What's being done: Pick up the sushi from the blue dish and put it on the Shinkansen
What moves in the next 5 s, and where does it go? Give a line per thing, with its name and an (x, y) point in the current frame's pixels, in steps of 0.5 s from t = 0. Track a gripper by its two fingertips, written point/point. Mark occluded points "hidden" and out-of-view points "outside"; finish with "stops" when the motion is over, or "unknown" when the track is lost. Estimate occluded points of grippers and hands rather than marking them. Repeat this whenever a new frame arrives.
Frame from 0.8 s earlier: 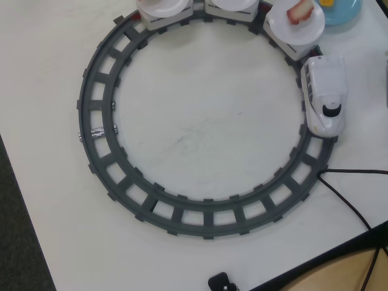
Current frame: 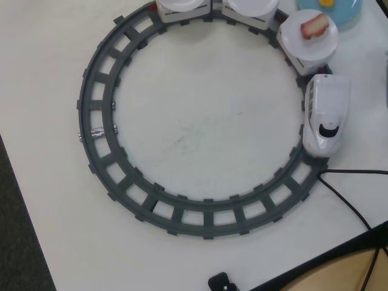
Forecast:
yellow egg sushi: (327, 1) (327, 1) (327, 1) (327, 1) (327, 1) (327, 1) (327, 1) hidden hidden hidden (353, 3)
white toy Shinkansen train with plates: (291, 61) (297, 67) (301, 75) (304, 82) (305, 89) (305, 96) (305, 104) (304, 111) (303, 118) (300, 125) (296, 133)
red and white octopus sushi: (315, 26) (323, 37) (329, 49) (333, 61) (336, 75) (339, 88) (340, 102) (339, 115) (337, 127) (333, 139) (327, 153)
orange salmon sushi: hidden hidden hidden hidden hidden hidden hidden hidden (287, 0) (288, 2) (297, 8)

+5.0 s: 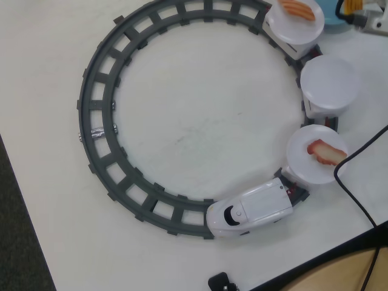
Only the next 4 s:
yellow egg sushi: (353, 3) (349, 42) (344, 82) (339, 117) (333, 131) (329, 140) (323, 152) (316, 164) (307, 174)
white toy Shinkansen train with plates: (296, 133) (290, 141) (284, 148) (278, 156) (271, 163) (264, 170) (256, 176) (247, 180) (239, 184)
red and white octopus sushi: (327, 153) (318, 165) (309, 177) (300, 188) (289, 197) (276, 205) (262, 211) (248, 216) (233, 219)
orange salmon sushi: (297, 8) (306, 19) (314, 29) (322, 40) (328, 52) (333, 64) (337, 77) (339, 90) (339, 103)
white robot gripper: outside outside outside (327, 115)/(333, 120) (319, 127)/(330, 134) (310, 119)/(347, 144) outside outside outside

